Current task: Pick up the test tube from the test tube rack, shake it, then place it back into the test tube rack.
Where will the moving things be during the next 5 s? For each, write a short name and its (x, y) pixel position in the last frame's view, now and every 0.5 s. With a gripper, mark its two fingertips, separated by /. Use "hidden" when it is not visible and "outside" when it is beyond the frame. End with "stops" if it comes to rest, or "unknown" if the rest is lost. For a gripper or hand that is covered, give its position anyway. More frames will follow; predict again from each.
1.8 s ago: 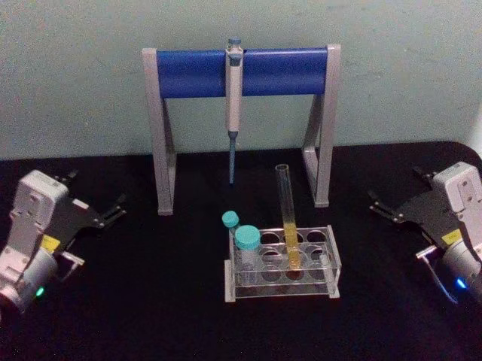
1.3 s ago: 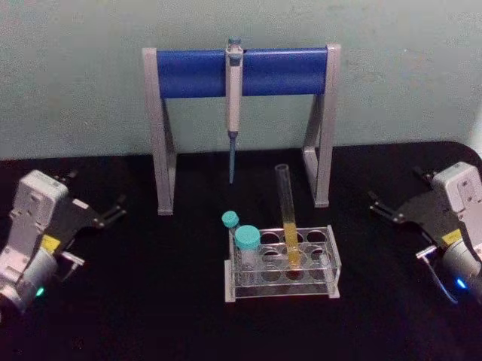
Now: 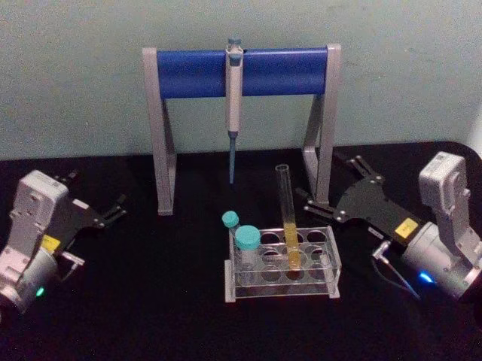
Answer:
glass test tube with yellow liquid: (288, 217) (288, 217) (288, 217) (288, 217) (288, 217) (288, 217) (290, 216) (291, 216) (291, 213) (295, 194) (303, 167)
robot's right gripper: (302, 188)/(339, 154) (281, 191)/(315, 159) (272, 198)/(304, 169) (271, 202)/(303, 175) (271, 202)/(303, 175) (273, 199)/(299, 177) (282, 193)/(292, 184) (284, 192)/(291, 185) (284, 192)/(291, 185) (289, 173)/(296, 167) (306, 134)/(314, 127)

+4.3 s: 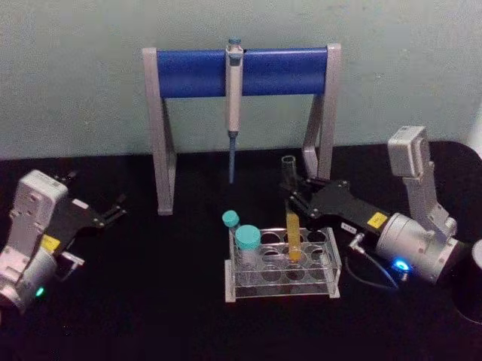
glass test tube with yellow liquid: (291, 208) (301, 171) (305, 160) (295, 165) (297, 188) (333, 178) (321, 156) (310, 164) (305, 175) (307, 164) (308, 154)
robot's right gripper: (286, 184)/(293, 177) (298, 148)/(307, 141) (306, 132)/(315, 125) (294, 139)/(302, 131) (287, 164)/(294, 155) (331, 159)/(340, 150) (319, 131)/(329, 123) (289, 131)/(297, 124) (310, 154)/(317, 147) (340, 146)/(349, 138) (330, 118)/(340, 111)

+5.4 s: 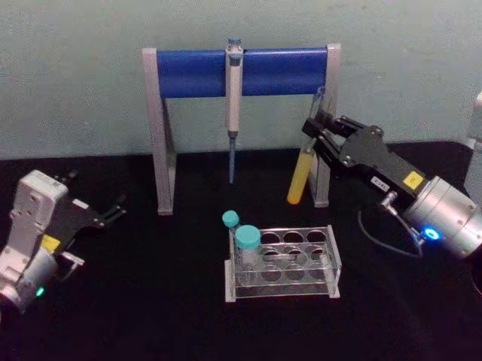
glass test tube with yellow liquid: (309, 145) (320, 165) (332, 158) (318, 151) (303, 169) (304, 177) (305, 186) (300, 193) (295, 202) (291, 209) (290, 212)
robot's right gripper: (313, 119)/(321, 113) (320, 143)/(327, 136) (334, 134)/(343, 126) (317, 119)/(326, 112) (306, 145)/(313, 139) (313, 155)/(320, 148) (304, 161)/(311, 154) (298, 168)/(305, 161) (292, 180)/(298, 173) (287, 186)/(293, 179) (284, 190)/(290, 183)

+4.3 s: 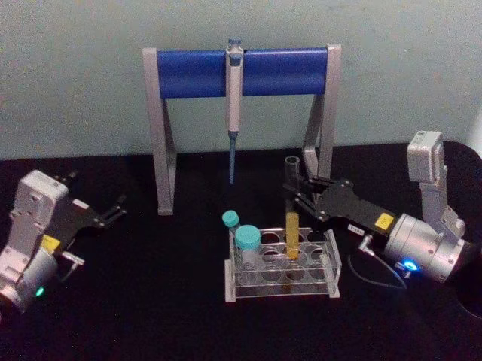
glass test tube with yellow liquid: (292, 208) (290, 210) (289, 213) (288, 216) stops
robot's right gripper: (288, 184)/(295, 177) (285, 188)/(291, 181) (283, 191)/(289, 184) (281, 194)/(287, 187) (281, 196)/(288, 189) (283, 196)/(289, 190) (282, 198)/(289, 189) (274, 204)/(295, 182) (272, 208)/(299, 179) (284, 180)/(315, 150) (341, 163)/(383, 146)

